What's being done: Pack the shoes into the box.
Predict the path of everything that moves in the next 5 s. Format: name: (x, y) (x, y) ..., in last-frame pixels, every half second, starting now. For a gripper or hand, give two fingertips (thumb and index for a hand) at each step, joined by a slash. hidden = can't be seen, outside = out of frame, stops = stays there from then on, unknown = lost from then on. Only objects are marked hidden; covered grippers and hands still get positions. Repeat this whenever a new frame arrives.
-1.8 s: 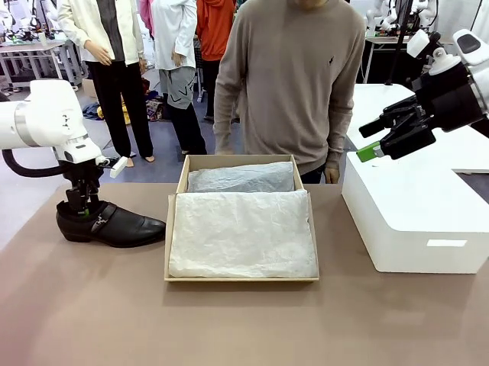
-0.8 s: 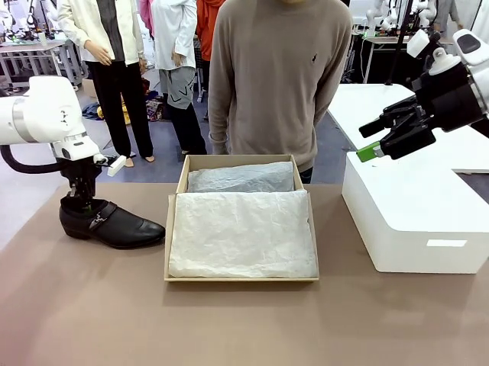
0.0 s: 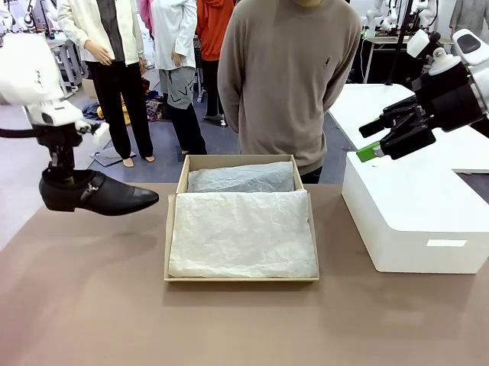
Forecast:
black leather shoe: (97, 193) (99, 170) (103, 168) (106, 169) (121, 151) (127, 146) (128, 149) (135, 148) (154, 145) (185, 142) (193, 142)
robot's left gripper: (72, 190)/(72, 189) (72, 170)/(71, 169) (75, 169)/(75, 168) (78, 172)/(78, 171) (101, 156)/(100, 156) (109, 150)/(107, 150) (110, 152)/(109, 152) (114, 154)/(112, 154) (139, 150)/(137, 150) (186, 148)/(184, 149) (194, 149)/(193, 150)

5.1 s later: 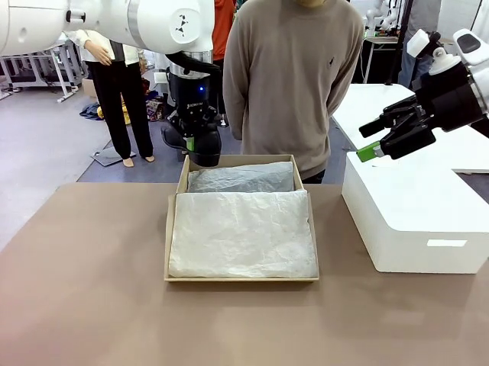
black leather shoe: (193, 142) (196, 143) (209, 145) (223, 146) (234, 148) (237, 152) (241, 158) (244, 164) (246, 169) (247, 174) (244, 176)
robot's left gripper: (194, 149)/(192, 149) (199, 151)/(197, 151) (226, 151)/(225, 152) (249, 157)/(249, 158) (250, 158)/(249, 159) (258, 160)/(258, 161) (266, 168)/(266, 169) (273, 173)/(273, 173) (275, 177)/(275, 178) (273, 182)/(273, 183) (271, 185)/(271, 186)

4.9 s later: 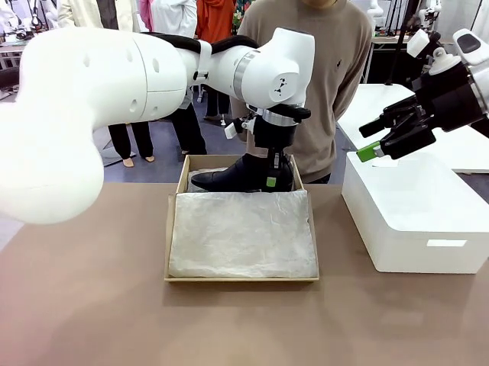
black leather shoe: (244, 176) (244, 177) (244, 196) stops
hand on the left: outside outside outside outside outside (253, 153)/(249, 162) (279, 135)/(274, 142) (275, 140)/(271, 147) (272, 144)/(268, 153) (271, 146)/(268, 156) (271, 146)/(269, 158)
hand on the right: outside outside outside outside (320, 181)/(324, 188) (306, 144)/(309, 150) (277, 156)/(273, 162) (266, 167)/(264, 175) (256, 179)/(256, 188) (258, 192)/(259, 203) (269, 206)/(270, 219)
robot's left gripper: (271, 185)/(271, 185) (270, 185)/(270, 186) (271, 177)/(270, 187) (266, 153)/(265, 171) (268, 155)/(266, 173) (268, 155)/(266, 173) (263, 144)/(244, 158) (236, 135)/(198, 138) (229, 136)/(191, 138) (233, 136)/(195, 138) (190, 142)/(157, 132)

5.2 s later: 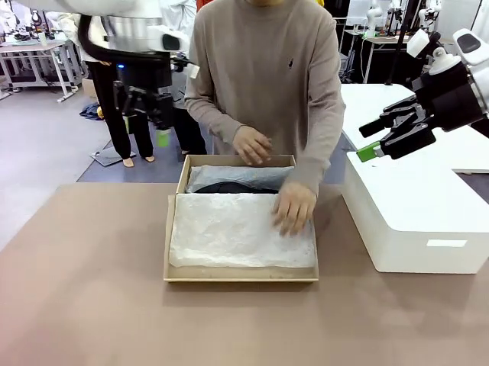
white tissue paper: (242, 230) (240, 220) (240, 194) (241, 170) (241, 182) stops
hand on the left: (271, 146)/(270, 159) (242, 163)/(235, 178) (227, 159)/(217, 172) (230, 144)/(218, 155) (226, 157)/(210, 171) (225, 149)/(218, 159) (236, 124)/(231, 137) (236, 157)/(231, 168) (234, 165)/(230, 175) (234, 165)/(229, 175) outside
hand on the right: (274, 211)/(274, 226) (251, 216)/(258, 224) (238, 185)/(243, 190) (241, 141)/(242, 149) (246, 151)/(255, 169) (256, 136)/(265, 159) (282, 124)/(286, 141) (308, 163)/(314, 168) (320, 181)/(325, 183) (320, 182)/(324, 185) (313, 183)/(316, 186)
robot's left gripper: (160, 146)/(135, 134) (118, 153)/(118, 138) (127, 153)/(123, 138) (118, 153)/(119, 137) (90, 154)/(104, 136) (98, 159)/(106, 148) (103, 157)/(104, 155) (107, 154)/(107, 154) (108, 154)/(108, 154) (112, 157)/(112, 157) (123, 173)/(123, 173)

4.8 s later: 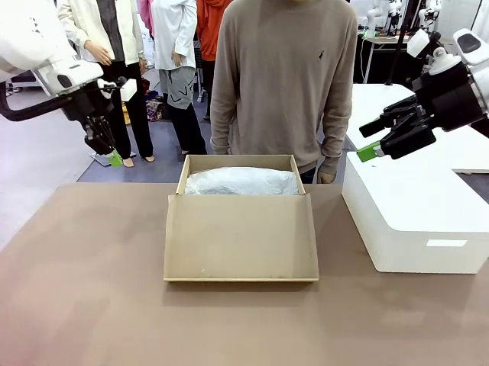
hand on the right: (318, 184)/(322, 188) (305, 181)/(309, 185) (273, 104)/(277, 102) (242, 26)/(245, 20) (212, 95)/(213, 106) (221, 150)/(228, 160) (226, 154)/(231, 163) stops
robot's left gripper: (119, 166)/(119, 166) (126, 183)/(126, 183) (134, 194)/(134, 194) (134, 194)/(134, 194) (141, 199)/(141, 199) (152, 209)/(152, 209) (162, 216)/(162, 216) (167, 224)/(167, 224) (173, 228)/(173, 228) (177, 230)/(177, 230) (179, 229)/(179, 229)

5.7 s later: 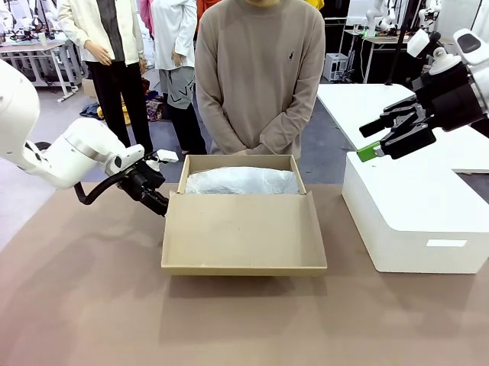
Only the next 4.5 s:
cardboard shoe box with hinged lid: (244, 216) (243, 207) (242, 198) (241, 189) stops
robot's left gripper: (180, 224)/(180, 224) (180, 209)/(180, 209) (183, 190)/(183, 190) (188, 171)/(188, 171) (175, 173)/(175, 173) (178, 170)/(178, 170) (178, 170)/(178, 170) (176, 171)/(176, 171) (155, 167)/(155, 166) (127, 181)/(128, 173)
robot's right gripper: (361, 136)/(358, 156) (361, 136)/(358, 156) (361, 136)/(358, 156) (361, 136)/(358, 156) (361, 136)/(358, 156) (361, 136)/(358, 156) (361, 136)/(358, 156) (361, 136)/(358, 156) (361, 136)/(358, 156) (351, 137)/(350, 152)

